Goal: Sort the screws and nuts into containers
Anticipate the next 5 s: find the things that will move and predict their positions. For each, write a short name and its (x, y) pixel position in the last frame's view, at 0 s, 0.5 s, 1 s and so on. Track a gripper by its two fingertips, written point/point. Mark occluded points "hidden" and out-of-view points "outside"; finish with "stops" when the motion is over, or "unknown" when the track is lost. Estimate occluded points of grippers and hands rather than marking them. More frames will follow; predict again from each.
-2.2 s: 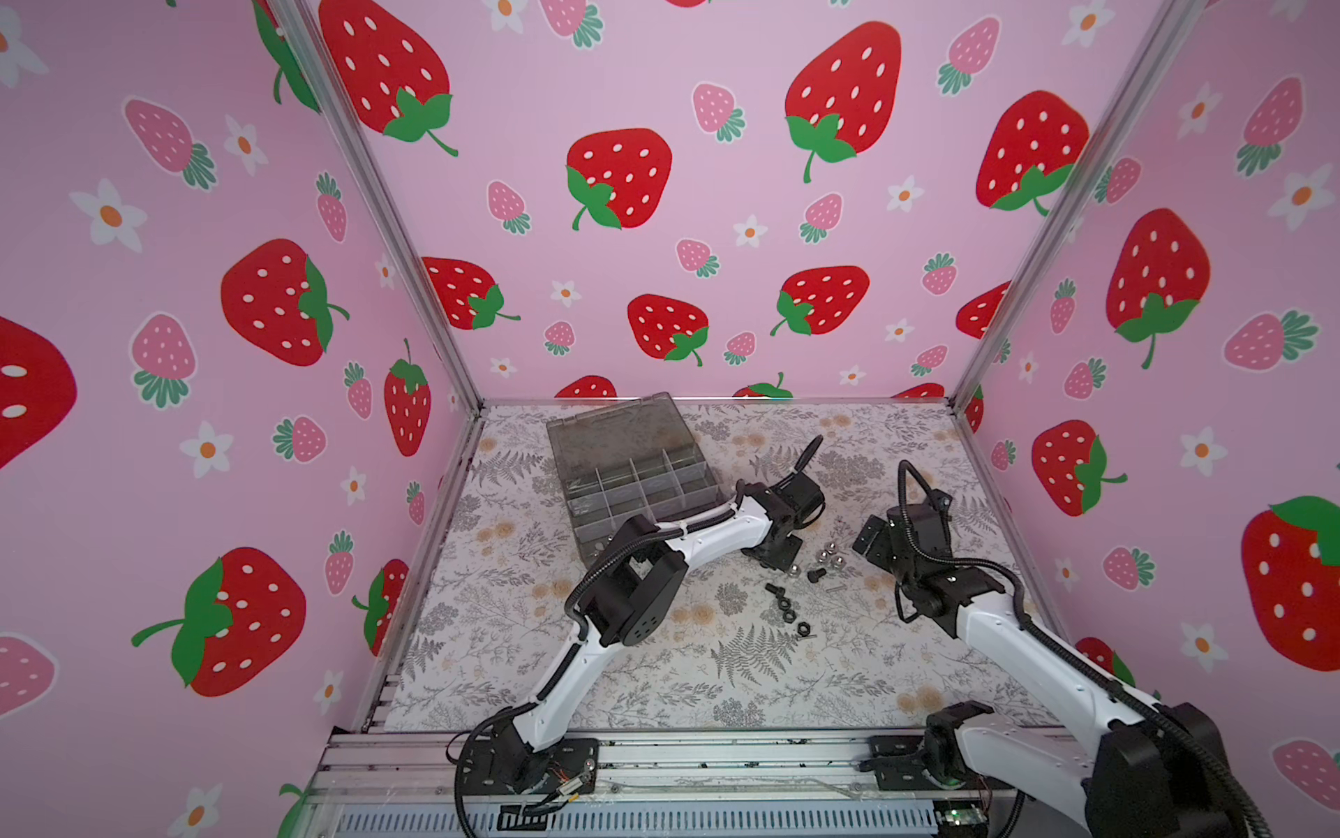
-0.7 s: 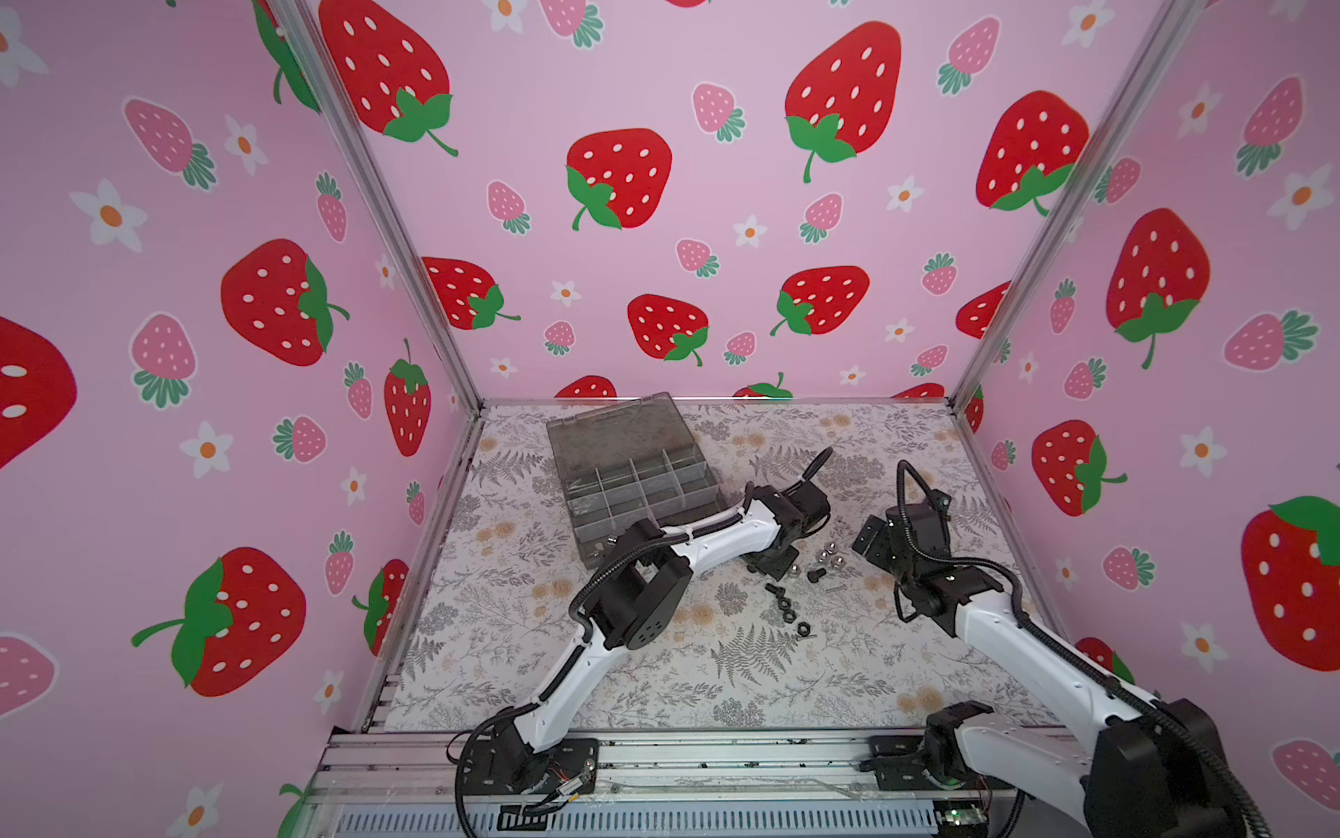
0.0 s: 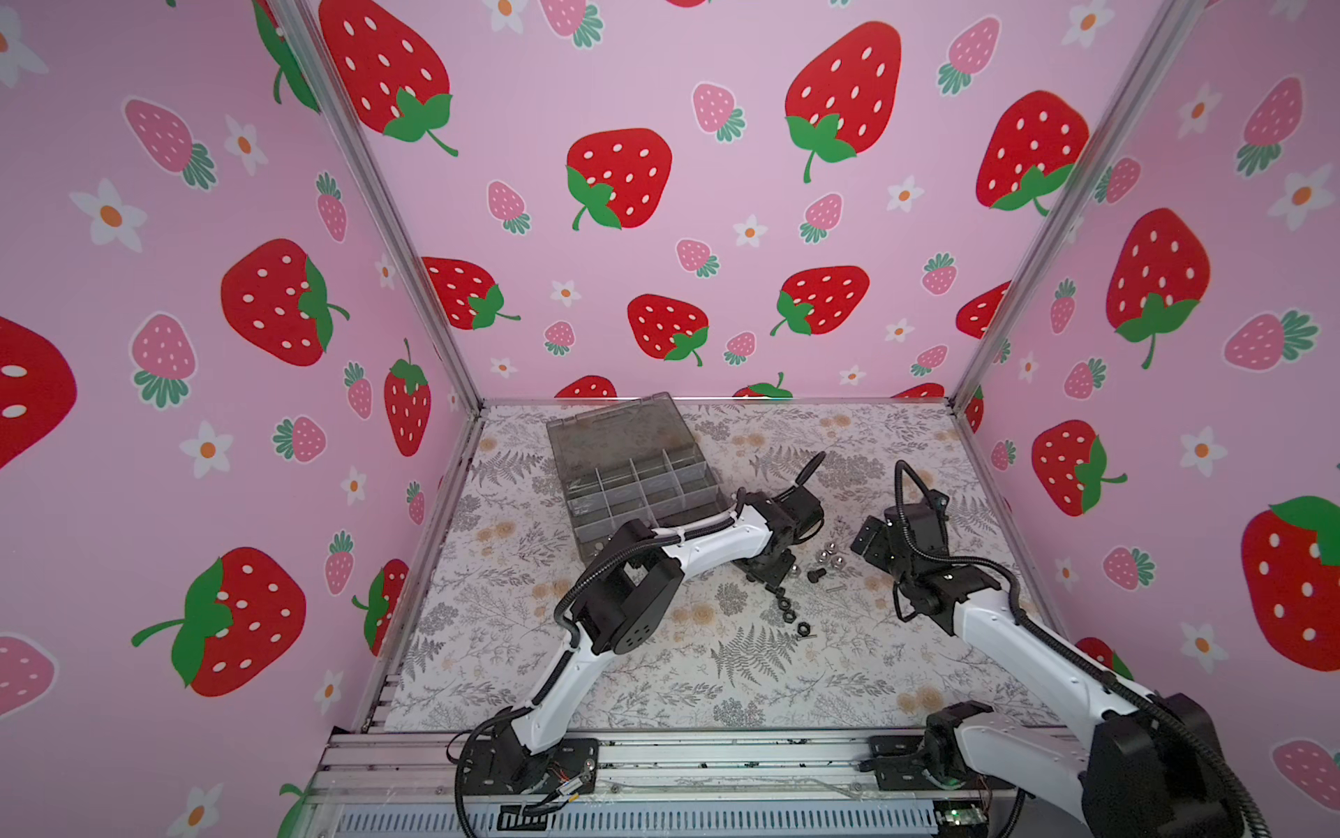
robot's left gripper: (757, 571)/(762, 574) (751, 567)/(756, 570) (742, 547)/(747, 550) (708, 509)/(714, 511) (680, 493)/(685, 496) (680, 507)/(684, 509) (678, 513)/(684, 517) (682, 505)/(692, 511) (757, 556)/(767, 568) (773, 582)/(781, 598) (765, 582)/(771, 595)

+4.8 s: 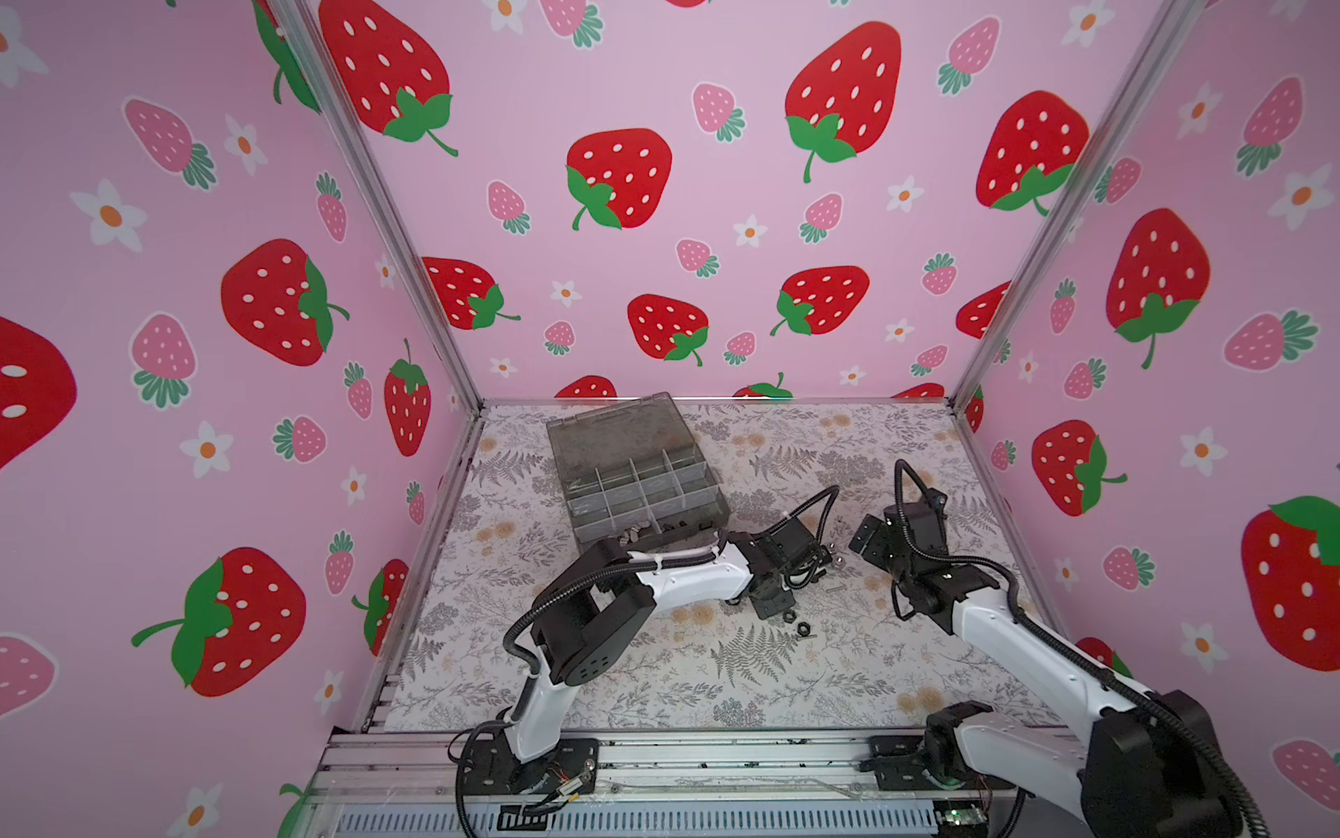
robot's left gripper: (769, 584)/(776, 597) (765, 582)/(772, 596) (774, 581)/(781, 597) (778, 584)/(785, 598) (782, 590)/(785, 596) (774, 580)/(777, 586) (737, 514)/(742, 519) (701, 497)/(707, 500) (700, 505)/(706, 508) (701, 504)/(710, 508) (711, 499)/(723, 505)

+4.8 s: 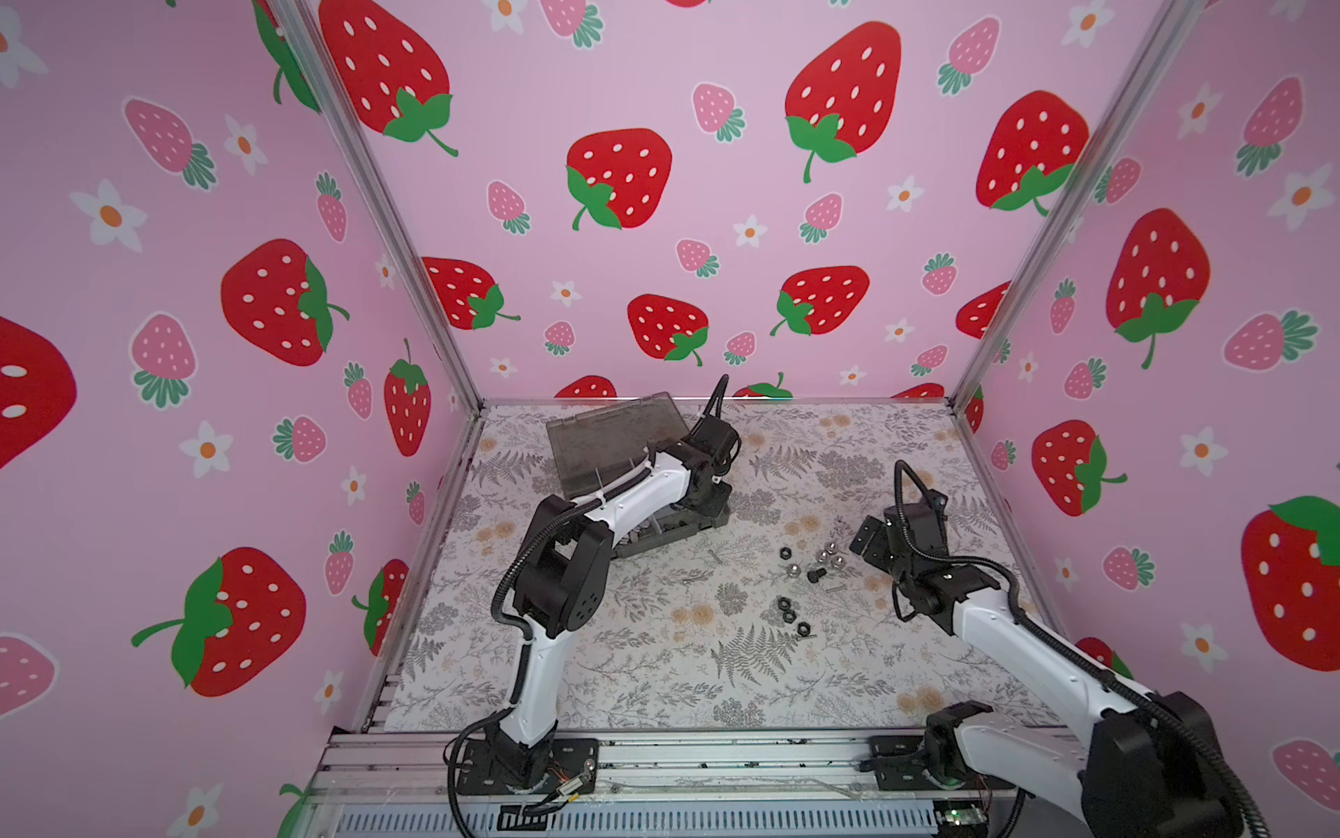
robot's left gripper: (702, 501)/(713, 506) (747, 508)/(760, 515) (805, 538)/(818, 548) (824, 563)/(836, 574) (823, 566)/(834, 577) (827, 563)/(838, 575) (819, 568)/(830, 580) (817, 566)/(828, 579) (813, 571)/(819, 580) (797, 585)/(804, 595) (799, 591)/(803, 597)
robot's right gripper: (863, 528)/(912, 553) (863, 531)/(911, 557) (901, 532)/(948, 567) (912, 540)/(959, 577) stops

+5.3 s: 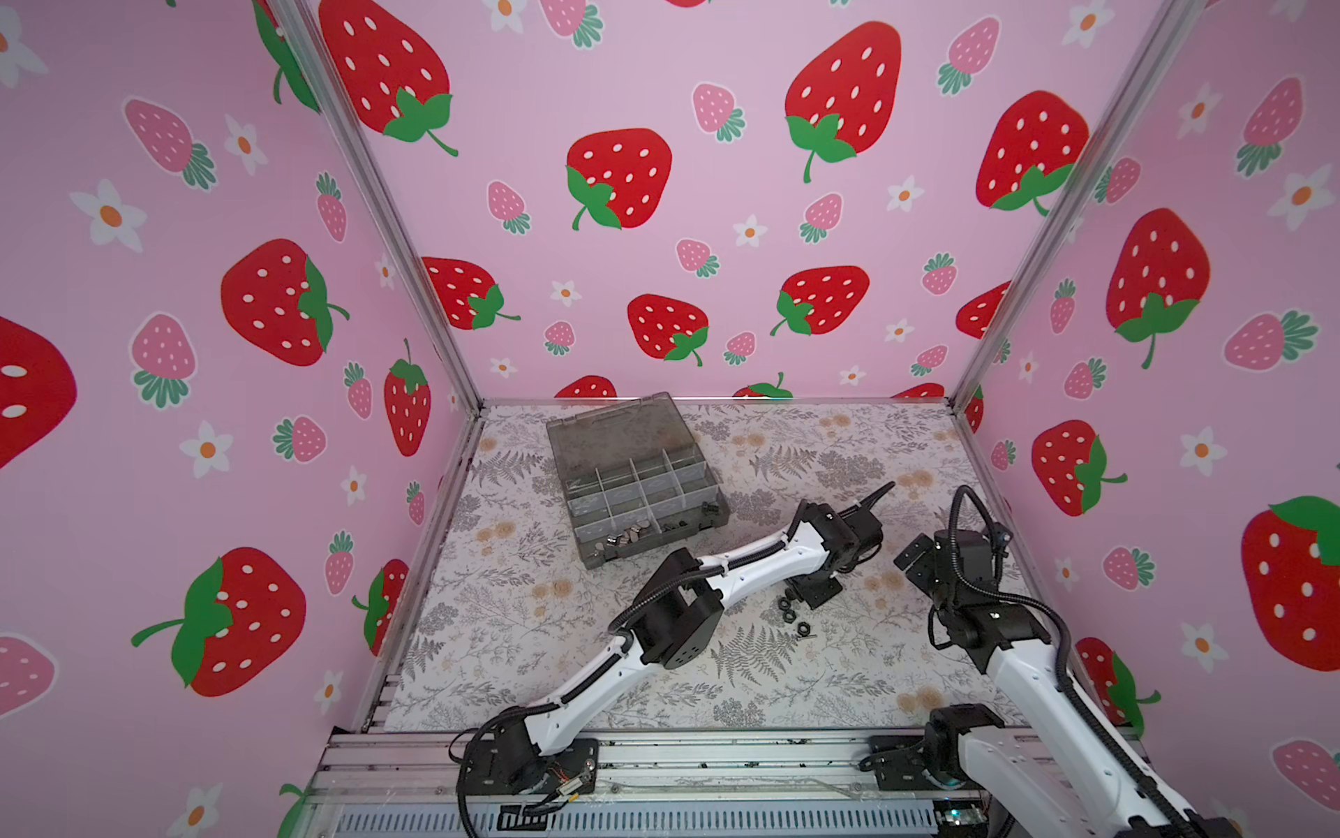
robot's left gripper: (798, 592)/(802, 598) (800, 575)/(805, 581) (756, 509)/(762, 513) (693, 493)/(700, 496) (696, 494)/(703, 497) (695, 498)/(707, 503) (675, 487)/(718, 499) (717, 531)/(766, 553) (769, 550)/(806, 568) (781, 554)/(806, 567) (780, 565)/(803, 578)

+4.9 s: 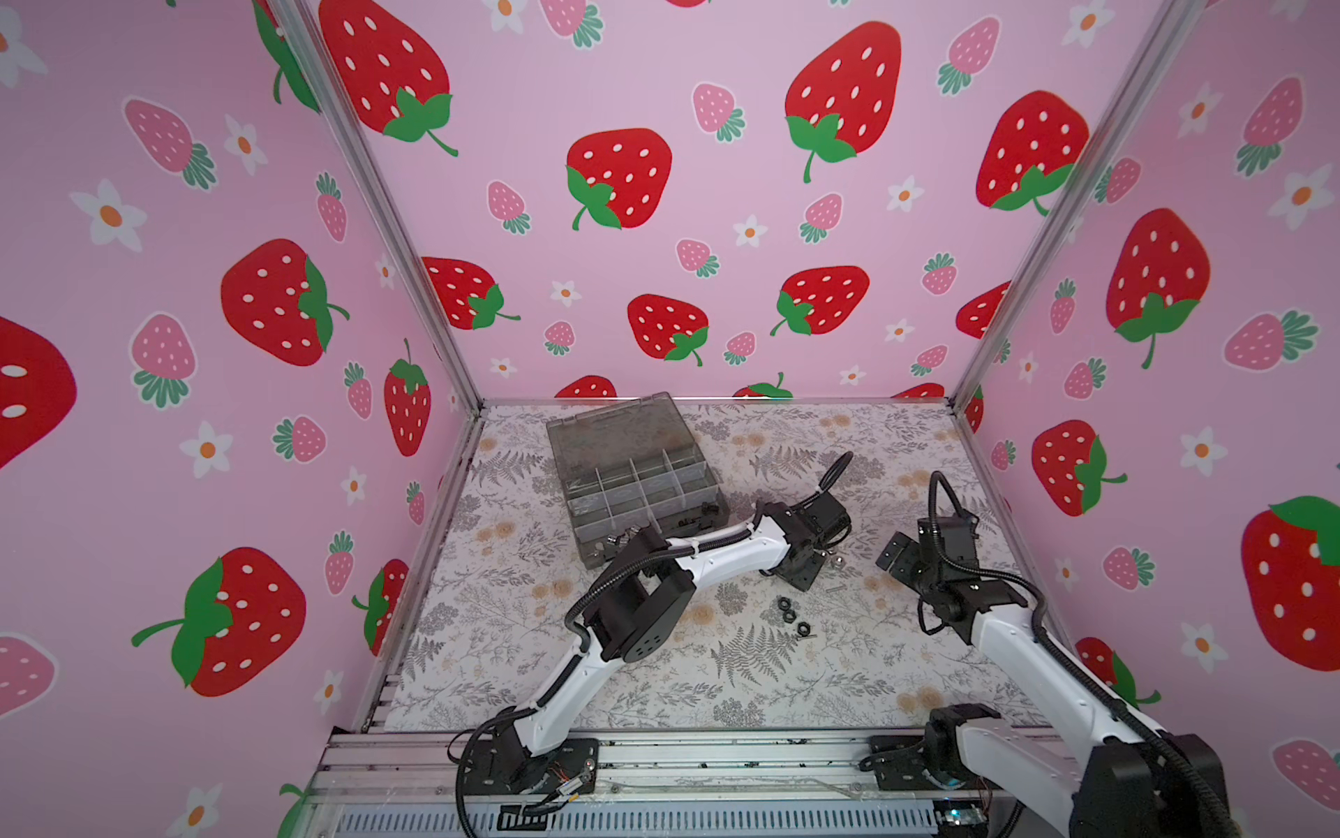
robot's left gripper: (781, 563)/(804, 577) (783, 565)/(801, 576) (782, 566)/(797, 576) (783, 565)/(797, 574) (783, 565)/(793, 573) (770, 570)/(781, 577) (769, 570)/(780, 577) (765, 572)/(776, 578) (744, 540)/(756, 545) (665, 492)/(678, 494) (617, 488)/(629, 488)

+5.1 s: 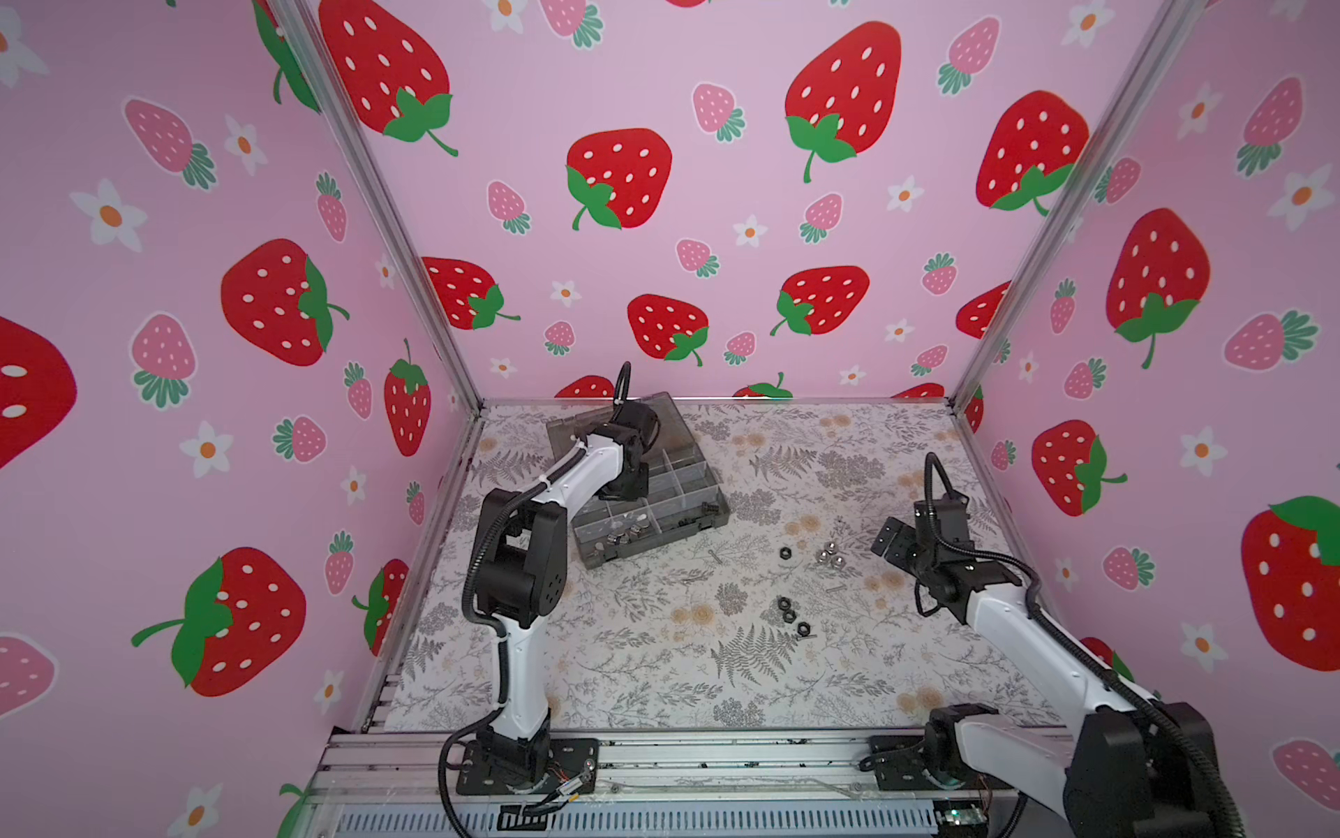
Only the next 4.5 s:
robot's left gripper: (615, 494)/(627, 494) (616, 502)/(630, 502) (602, 491)/(648, 490) (684, 502)/(733, 513) (795, 529)/(831, 549) (814, 543)/(836, 557) (819, 556)/(833, 566) (817, 550)/(831, 561) stops
robot's right gripper: (883, 533)/(932, 559) (882, 530)/(931, 557) (887, 526)/(936, 553) (889, 532)/(938, 560) (895, 535)/(944, 565) (912, 533)/(962, 567) stops

